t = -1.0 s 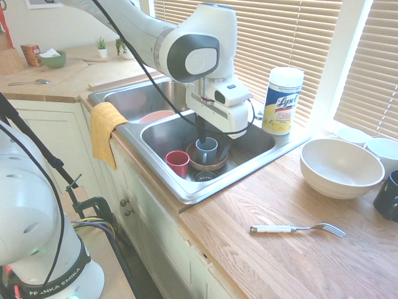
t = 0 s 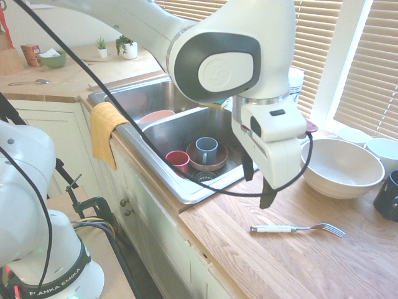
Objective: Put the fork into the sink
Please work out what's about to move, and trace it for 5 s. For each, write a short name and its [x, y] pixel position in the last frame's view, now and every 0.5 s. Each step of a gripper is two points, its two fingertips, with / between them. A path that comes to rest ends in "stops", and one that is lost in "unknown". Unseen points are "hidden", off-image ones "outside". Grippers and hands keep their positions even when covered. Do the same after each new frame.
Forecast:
fork with white handle: [297, 229] [297, 229] [297, 229] [297, 229] [297, 229] [297, 229] [298, 224] [303, 192] [307, 159] [235, 85] [231, 115]
gripper: [266, 207]/[251, 181] [264, 232]/[254, 201] [273, 232]/[263, 202] [277, 237]/[266, 207] [278, 240]/[267, 210] [277, 237]/[268, 214] [274, 230]/[270, 219] [274, 226]/[274, 224] [285, 176]/[284, 175] [222, 93]/[221, 93] [221, 124]/[221, 123]

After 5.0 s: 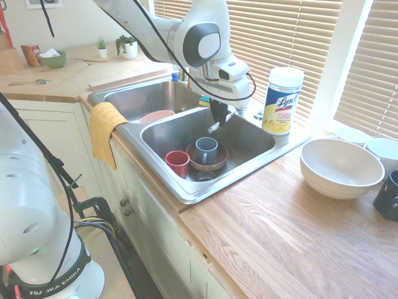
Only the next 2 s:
fork with white handle: [231, 115] [223, 142] [218, 161] [214, 173] [211, 176]
gripper: [221, 124]/[221, 123] [215, 150]/[214, 150] [208, 169]/[207, 169] [203, 181]/[203, 181] [202, 186]/[201, 186]

